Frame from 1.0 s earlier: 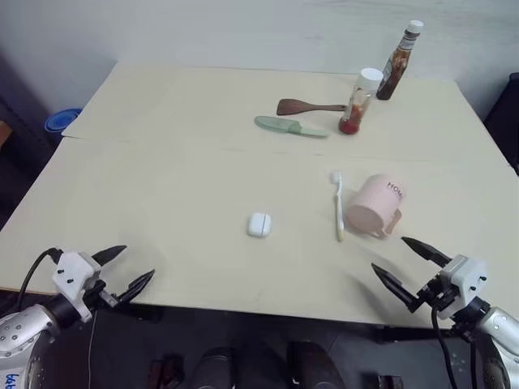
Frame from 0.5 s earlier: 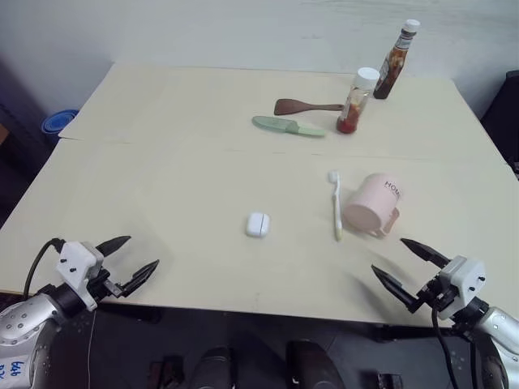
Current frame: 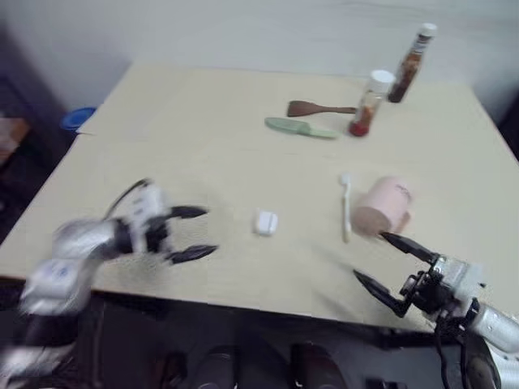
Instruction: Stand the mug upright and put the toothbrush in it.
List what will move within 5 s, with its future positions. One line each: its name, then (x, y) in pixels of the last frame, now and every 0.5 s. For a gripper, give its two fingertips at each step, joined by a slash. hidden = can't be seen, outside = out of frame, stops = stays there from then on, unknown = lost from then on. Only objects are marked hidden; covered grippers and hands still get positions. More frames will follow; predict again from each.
white earbud case: (266, 223) (262, 222) (257, 219) (119, 216) (105, 229) (104, 229) (100, 231) (97, 232) (93, 235) (97, 232) (101, 230)
pink mug: (383, 207) (379, 205) (375, 204) (384, 208) (379, 207) (380, 205) (375, 202) (375, 201) (362, 169) (247, 217) (258, 225)
white toothbrush: (347, 207) (342, 204) (340, 203) (346, 207) (343, 206) (343, 205) (339, 202) (335, 202) (332, 202) (337, 201) (341, 203)
left gripper: (208, 211)/(219, 247) (281, 210)/(281, 240) (273, 208)/(277, 231) (118, 205)/(142, 207) (84, 186)/(118, 203) (139, 211)/(160, 243) (185, 231)/(197, 269) (217, 241)/(224, 286) (196, 241)/(208, 282) (186, 238)/(203, 274) (178, 240)/(194, 273)
right gripper: (353, 270)/(379, 233) (345, 281)/(370, 241) (350, 285)/(379, 247) (326, 276)/(346, 230) (384, 275)/(405, 233) (399, 261)/(415, 235) (390, 237)/(398, 224) (387, 223)/(389, 219) (380, 183)/(384, 173) (264, 199)/(269, 195) (330, 224)/(352, 197)

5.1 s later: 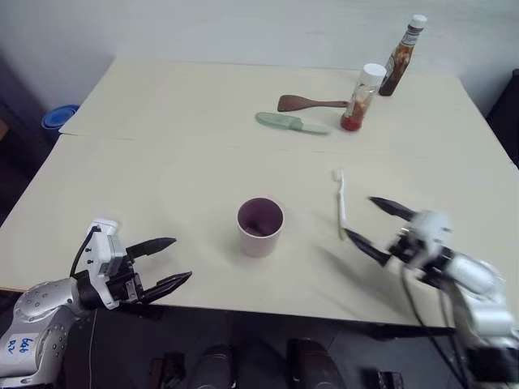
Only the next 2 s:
pink mug: (260, 227) (258, 228) (255, 229) (251, 226) (248, 226)
white toothbrush: (341, 203) (341, 203) (340, 203) (331, 183) (291, 115)
left gripper: (176, 240)/(192, 272) (178, 226)/(193, 262) (185, 217)/(199, 256) (192, 225)/(205, 266) (194, 216)/(209, 255)
right gripper: (343, 229)/(368, 198) (358, 236)/(383, 215) (337, 219)/(356, 209) (330, 194)/(333, 190) (289, 139)/(295, 131)

